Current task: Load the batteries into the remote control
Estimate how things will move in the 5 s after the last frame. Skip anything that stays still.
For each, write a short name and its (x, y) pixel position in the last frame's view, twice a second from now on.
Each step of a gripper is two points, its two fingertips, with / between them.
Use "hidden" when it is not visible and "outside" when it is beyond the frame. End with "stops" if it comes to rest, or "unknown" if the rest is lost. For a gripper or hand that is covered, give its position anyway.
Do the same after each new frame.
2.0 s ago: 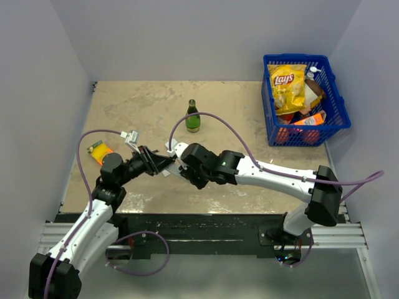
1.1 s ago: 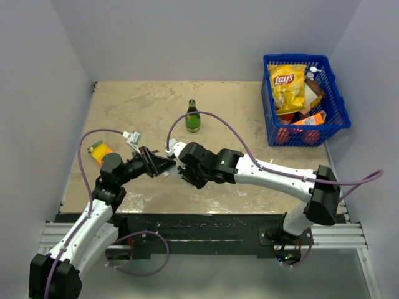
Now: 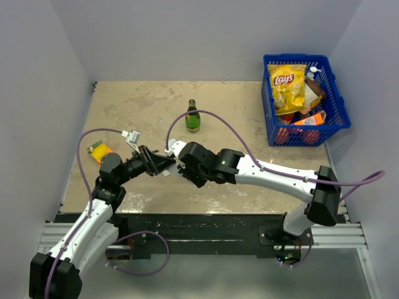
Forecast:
white remote control: (175, 169) (176, 171) (176, 172) (178, 174) (180, 178) (179, 178) (179, 178) (181, 177) (183, 178) (186, 186) (183, 177)
small black battery: hidden hidden hidden hidden (213, 191) (229, 206) (241, 219) stops
robot's left gripper: (173, 160)/(175, 161) (175, 163)/(176, 164) (175, 165)/(176, 165) (176, 168)/(177, 168) (177, 173)/(179, 173) (174, 171)/(177, 171) (171, 172)/(174, 171) (176, 169)/(178, 169) (178, 170)/(179, 171) (179, 175)/(180, 177) (162, 151)/(172, 159)
robot's right gripper: (193, 178)/(194, 177) (196, 178)/(197, 176) (196, 177)/(197, 176) (199, 176)/(199, 174) (192, 170)/(192, 169) (198, 166)/(202, 162) (207, 169)/(223, 159) (195, 181)/(205, 168) (191, 187)/(196, 171) (185, 185)/(185, 184) (185, 182)/(186, 179)

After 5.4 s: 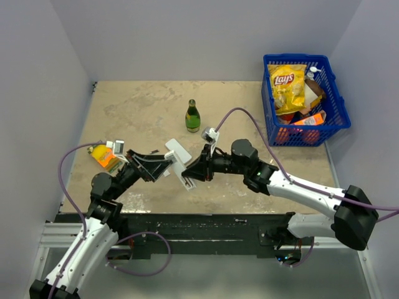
white remote control: (180, 170) (174, 172) (170, 172) (148, 165) (123, 160) (117, 162) (117, 162) (118, 162) (120, 163) stops
small black battery: (155, 151) (155, 151) (155, 151) (155, 151) (155, 151) hidden hidden hidden hidden hidden (203, 179)
robot's left gripper: (165, 156)/(171, 160) (169, 156)/(172, 162) (170, 159)/(170, 160) (143, 138)/(146, 137) (104, 148)/(109, 146) (102, 149)/(107, 147) (103, 149)/(108, 147) (105, 148)/(109, 147) (108, 148)/(112, 146) (111, 148)/(116, 146) (112, 148)/(116, 147)
robot's right gripper: (183, 173)/(184, 171) (176, 172)/(177, 170) (173, 176)/(173, 175) (159, 159)/(166, 148) (149, 150)/(160, 142) (148, 154)/(155, 146) (152, 154)/(155, 150) (166, 158)/(166, 158) (194, 170)/(195, 170) (205, 179)/(205, 179) (202, 179)/(204, 177)

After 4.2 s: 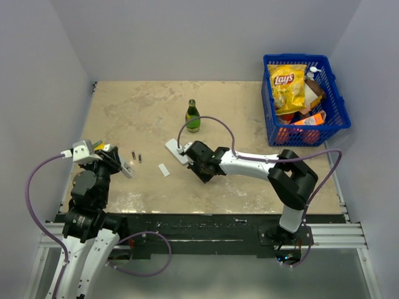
white remote control: (122, 163) (122, 163) (123, 163) (130, 163) (145, 163) (160, 163) stops
small black battery: hidden hidden (203, 179) hidden hidden (177, 163) hidden hidden hidden hidden hidden
robot's left gripper: (110, 148)/(115, 146) (111, 148)/(116, 147) (112, 148)/(117, 147) (113, 148)/(118, 147) (132, 145)/(136, 145) (156, 148)/(158, 149) stops
robot's right gripper: (203, 178)/(204, 177) (204, 179)/(205, 178) (200, 178)/(203, 175) (199, 175)/(200, 175) (191, 165)/(191, 164) (177, 154)/(177, 154) (166, 161)/(166, 160) (164, 165)/(164, 165) (164, 165)/(165, 165) (166, 166)/(166, 166) (167, 169)/(167, 168)

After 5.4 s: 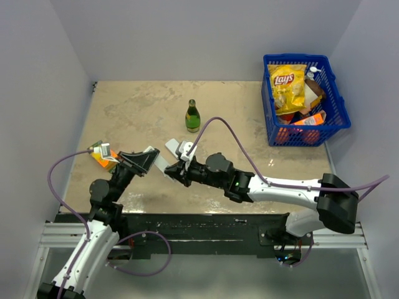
white remote control: (160, 163) (158, 161) (155, 160) (153, 160) (151, 159) (134, 153) (112, 155) (106, 157) (105, 158) (105, 158) (109, 158)
small black battery: hidden hidden hidden (159, 166) (159, 166) (143, 158) (121, 160) (115, 161) (115, 162) (115, 162) (118, 162)
robot's left gripper: (156, 149)/(157, 149) (152, 147)/(153, 147) (150, 147)/(151, 147) (147, 150)/(149, 149) (145, 148)/(147, 147) (123, 137)/(126, 136) (100, 142)/(104, 141) (91, 147)/(95, 145) (90, 147)/(95, 145) (91, 147)/(96, 145) (95, 146)/(100, 144)
robot's right gripper: (166, 170)/(166, 170) (163, 170)/(164, 169) (160, 171)/(162, 168) (159, 179)/(164, 173) (157, 184)/(167, 172) (173, 173)/(189, 161) (155, 166)/(167, 158) (140, 163)/(150, 157) (136, 158)/(141, 154) (155, 163)/(155, 163) (185, 169)/(186, 169)

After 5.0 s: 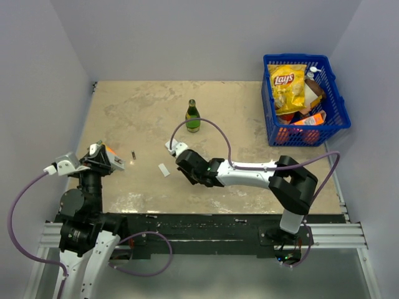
white remote control: (109, 158) (114, 157) (114, 157) (116, 157) (122, 158) (125, 159) (125, 159) (126, 159) (129, 159) (139, 160) (157, 162)
small black battery: (118, 162) (123, 161) (123, 161) (126, 162) (131, 163) (133, 164) (134, 164) (134, 164) (138, 165) (147, 166) (165, 169)
robot's left gripper: (97, 146)/(102, 144) (103, 145)/(108, 143) (103, 144)/(108, 143) (104, 145)/(109, 144) (114, 145)/(118, 144) (116, 145)/(120, 144) (117, 145)/(121, 144) (117, 145)/(122, 144) (119, 145)/(124, 145) (130, 145)/(134, 145) (149, 148)/(152, 148)
robot's right gripper: (191, 174)/(191, 173) (198, 179)/(199, 179) (197, 180)/(200, 178) (196, 179)/(198, 176) (196, 177)/(196, 176) (195, 178)/(199, 174) (196, 179)/(199, 176) (197, 181)/(200, 178) (196, 180)/(198, 178) (197, 180)/(198, 179) (189, 156)/(190, 155)

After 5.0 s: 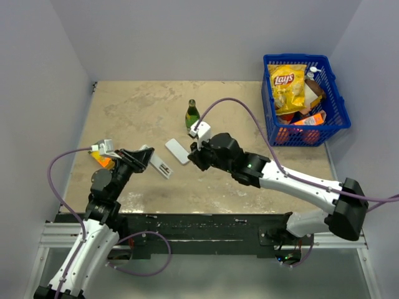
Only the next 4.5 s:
white remote control: (156, 162) (165, 162) stops
small black battery: (165, 169) (174, 169) hidden hidden hidden hidden hidden hidden hidden hidden
robot's left gripper: (149, 148)/(152, 148) (159, 148)/(160, 148) (160, 146)/(161, 146) (159, 145)/(160, 146) (159, 146)/(160, 147) (159, 147)/(160, 148) (155, 147)/(156, 147) (153, 151)/(155, 150) (155, 151)/(157, 150) (156, 149)/(158, 148)
robot's right gripper: (189, 156)/(190, 155) (175, 156)/(176, 155) (170, 162)/(170, 160) (169, 165)/(169, 164) (170, 167)/(171, 166) (169, 168)/(170, 167) (167, 168)/(168, 167) (165, 168)/(166, 167) (166, 167)/(167, 166) (167, 165)/(168, 164)

